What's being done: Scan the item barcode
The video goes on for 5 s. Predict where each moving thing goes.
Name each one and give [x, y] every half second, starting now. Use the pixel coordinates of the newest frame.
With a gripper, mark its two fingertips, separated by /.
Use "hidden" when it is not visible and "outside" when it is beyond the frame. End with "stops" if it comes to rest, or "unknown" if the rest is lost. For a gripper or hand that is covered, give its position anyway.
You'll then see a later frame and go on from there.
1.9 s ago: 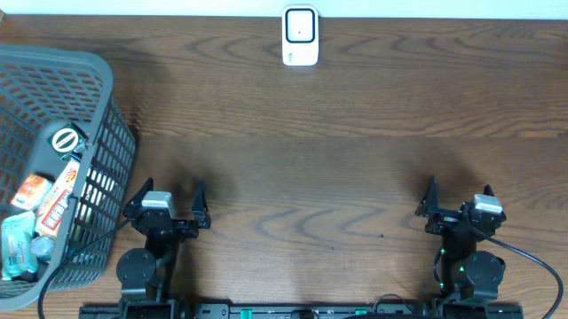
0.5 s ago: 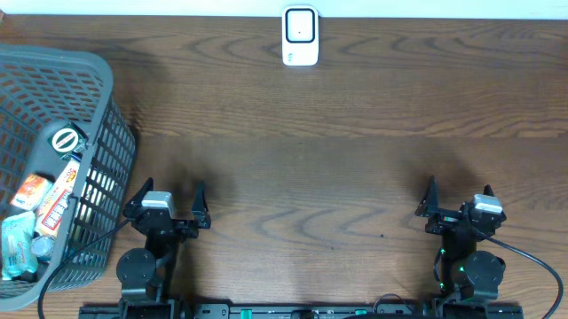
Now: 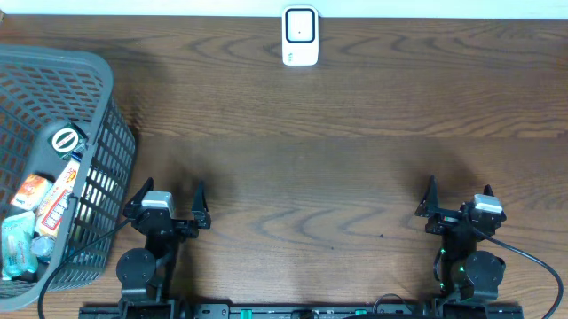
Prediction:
robot's left gripper: [154, 181]/[200, 182] [154, 181]/[200, 182] [167, 175]/[212, 184] [152, 160]/[203, 169] [161, 152]/[210, 159] [142, 152]/[195, 151] [83, 153]/[142, 130] [15, 189]/[48, 134] [15, 216]/[35, 158] [29, 260]/[29, 204] [36, 270]/[35, 219]

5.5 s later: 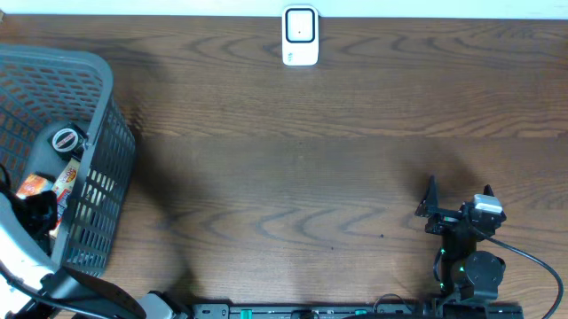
teal mouthwash bottle: hidden hidden hidden [28, 201] [63, 155] [153, 111] [249, 145] [278, 158] [280, 148] [279, 143] [279, 143]
robot's left gripper: [55, 272]/[53, 225] [62, 264]/[61, 237] [63, 259]/[62, 243] [21, 233]/[19, 215] [17, 174]/[13, 153] [132, 119]/[140, 101] [240, 138]/[254, 128] [270, 153]/[281, 143] [276, 145]/[280, 131] [271, 145]/[274, 128] [267, 149]/[273, 122]

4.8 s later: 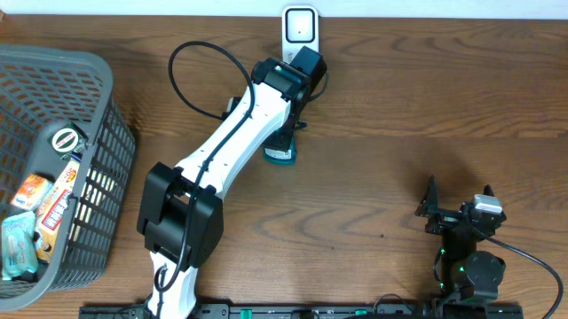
yellow and white snack bag: [57, 206] [57, 206] [57, 206] [57, 206] [57, 206] [57, 206] [58, 204] [60, 201] [70, 190] [73, 186] [72, 185]
robot's left gripper: [269, 146]/[273, 126] [254, 137]/[266, 102] [129, 116]/[149, 59] [9, 189]/outside [54, 215]/[33, 174] [82, 227]/[62, 192] [83, 216]/[74, 199] [71, 205]/[71, 203] [16, 179]/[14, 174] [58, 200]/[41, 156] [102, 190]/[80, 157]

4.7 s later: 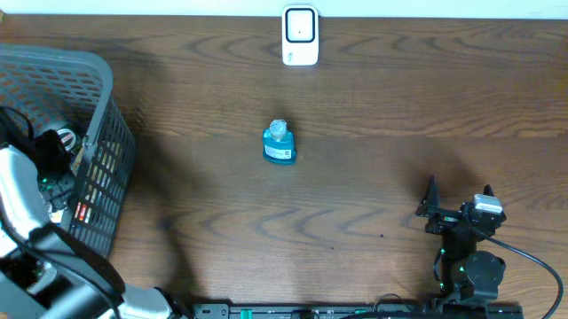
yellow and white snack bag: [73, 186] [71, 184] [67, 179] [51, 125] [60, 81] [178, 75] [248, 112] [318, 149] [332, 157] stops
robot's left gripper: [85, 192]/[63, 155] [100, 185]/[90, 170] [86, 176]/[85, 175] [29, 144]/[28, 142] [30, 89]/[30, 87] [221, 72]/[222, 72] [335, 134]/[337, 134] [326, 160]/[331, 163] [320, 130]/[362, 151] [215, 57]/[278, 67] outside/[42, 70]

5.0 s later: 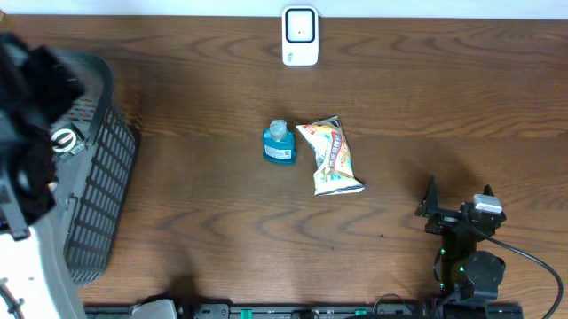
dark green box with white round logo: [66, 142] [66, 142] [66, 142] hidden hidden hidden hidden hidden [75, 104] [172, 96] hidden
robot's left gripper: outside/[42, 70] outside/[25, 112] [17, 159]/[52, 121] [44, 152]/[79, 126] [51, 154]/[86, 130] [58, 150]/[81, 134] [40, 144]/[64, 126] [21, 140]/[47, 116] [69, 118]/[101, 101] [182, 117]/[215, 115] [223, 153]/[250, 151]

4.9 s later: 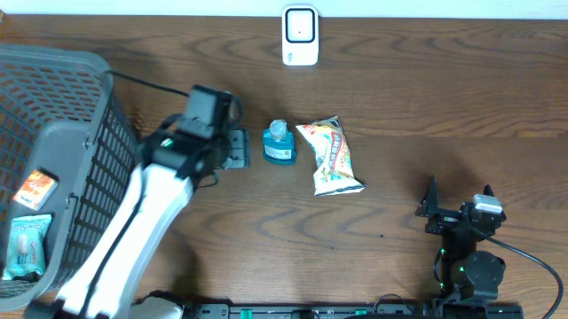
robot's left gripper: [216, 149]/[244, 147] [231, 165]/[257, 164] [218, 155]/[259, 151] [175, 121]/[227, 112] [153, 121]/[207, 107] [151, 125]/[205, 112] [134, 105]/[190, 87] outside/[31, 104] outside/[12, 143] [21, 191]/[47, 159] [43, 187]/[50, 181]

